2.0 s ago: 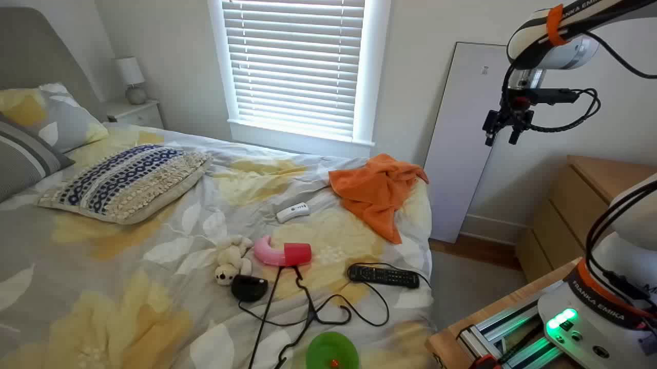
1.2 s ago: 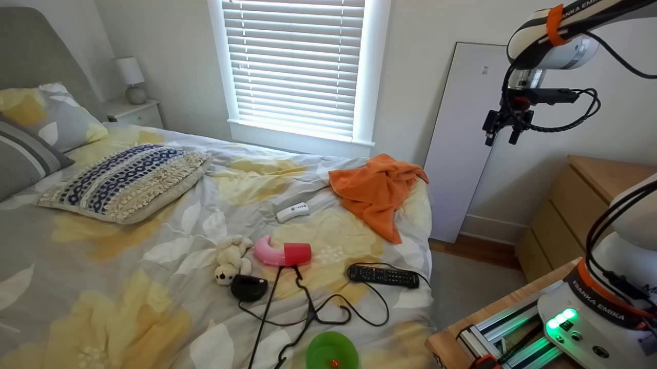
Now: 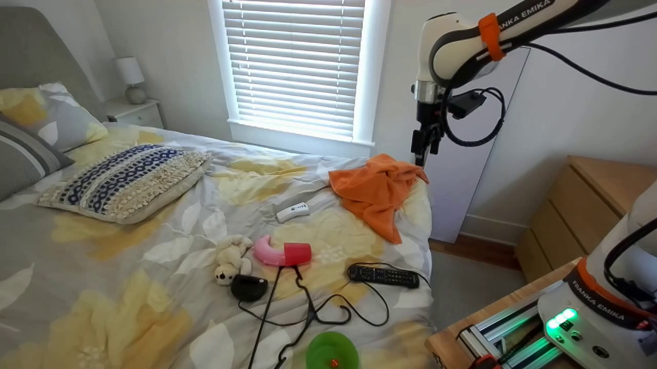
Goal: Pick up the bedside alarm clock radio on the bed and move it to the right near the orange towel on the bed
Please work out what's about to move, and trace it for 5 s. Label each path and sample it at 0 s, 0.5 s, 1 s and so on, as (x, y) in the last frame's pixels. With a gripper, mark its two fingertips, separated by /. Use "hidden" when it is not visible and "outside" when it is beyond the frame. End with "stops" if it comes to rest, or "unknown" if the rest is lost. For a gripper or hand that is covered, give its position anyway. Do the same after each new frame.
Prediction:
gripper: (434, 153)/(421, 165) (399, 174)/(388, 189) (394, 177)/(384, 192) (383, 177)/(374, 192) (342, 194)/(338, 211) (305, 228)/(311, 247) (302, 230)/(308, 249) (293, 236)/(301, 253) (265, 250)/(271, 269) (252, 267)/(257, 287) (250, 278)/(253, 301)

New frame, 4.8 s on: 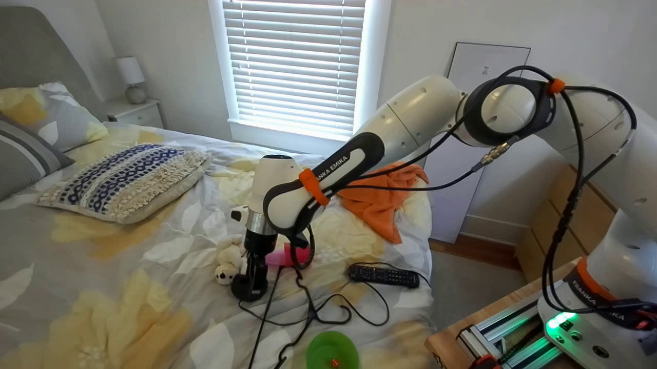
black alarm clock radio: (248, 288) (248, 288) (248, 288) (248, 288) (247, 287) (249, 282) (255, 268) (262, 249) (282, 237) (317, 237) (326, 233)
black clothes hanger: (287, 322) (287, 322) (287, 322) (287, 322) (287, 322) (287, 322) (287, 321) (285, 320) (288, 320) (297, 319) (306, 315)
gripper: (250, 277)/(254, 298) (255, 274)/(258, 298) (259, 271)/(263, 295) (258, 276)/(261, 300) (258, 282)/(260, 300) (255, 277)/(258, 293) (267, 261)/(268, 277) (274, 240)/(271, 255) (291, 232)/(286, 248) (331, 236)/(324, 250) (349, 238)/(341, 251)

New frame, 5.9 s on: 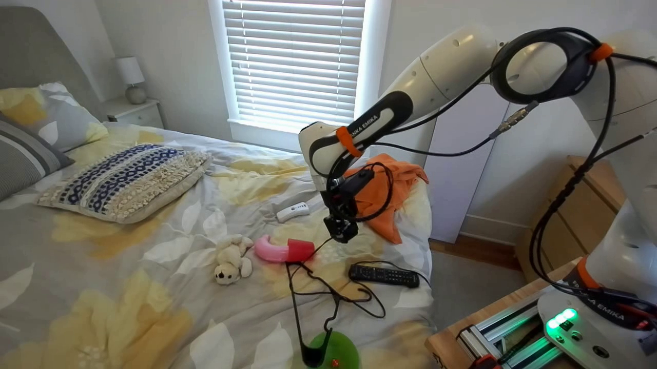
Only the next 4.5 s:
black clothes hanger: (320, 309) (330, 293) (337, 278) (340, 265) (342, 252) (344, 245) stops
gripper: (355, 230)/(346, 241) (364, 230)/(354, 241) (366, 232)/(356, 242) (362, 233)/(352, 243) (362, 232)/(352, 243) (357, 221)/(344, 234) (348, 210)/(333, 223) (344, 205)/(329, 218) (351, 190)/(333, 203) (365, 176)/(344, 189)

